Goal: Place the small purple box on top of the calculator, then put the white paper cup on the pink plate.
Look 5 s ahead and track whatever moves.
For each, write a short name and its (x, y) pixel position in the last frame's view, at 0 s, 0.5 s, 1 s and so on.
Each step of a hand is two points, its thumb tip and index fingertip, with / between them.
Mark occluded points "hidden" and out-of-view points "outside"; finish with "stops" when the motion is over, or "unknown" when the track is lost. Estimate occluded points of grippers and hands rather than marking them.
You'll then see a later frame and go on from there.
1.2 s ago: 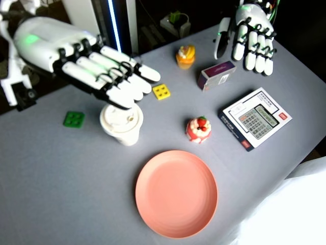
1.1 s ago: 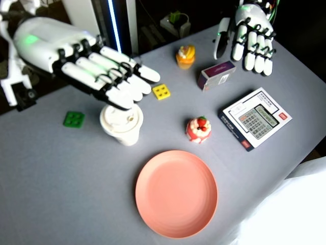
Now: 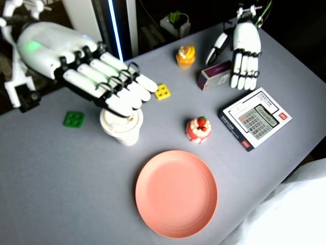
small purple box: (216, 76) (223, 75) (238, 74) (251, 90) (261, 105) (265, 108) stops
white paper cup: (122, 122) (122, 122) (122, 122) (122, 122) (122, 122) (122, 122) (122, 122) (122, 122) (130, 129) hidden (172, 179)
left robot hand: (131, 77)/(155, 89) (130, 78)/(153, 90) (130, 79)/(153, 90) (130, 79)/(154, 91) (131, 80)/(154, 92) (130, 85)/(154, 96) (129, 97)/(154, 110) (131, 111)/(159, 132) (140, 113)/(163, 128) (176, 141)/(209, 168) (181, 162)/(207, 205)
right robot hand: (208, 63)/(233, 86) (214, 68)/(228, 91) (234, 66)/(246, 87) (243, 84)/(263, 105) (246, 100)/(281, 120) (242, 92)/(294, 107) (240, 81)/(294, 88) (240, 80)/(292, 87) (240, 79)/(292, 85) (238, 78)/(287, 85) (237, 80)/(284, 87)

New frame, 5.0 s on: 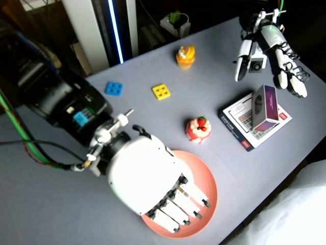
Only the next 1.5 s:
white paper cup: (172, 179) (178, 178) (188, 173) (182, 171)
left robot hand: (181, 162)/(207, 205) (184, 159)/(222, 208) (184, 146)/(226, 198) (179, 138)/(223, 187)

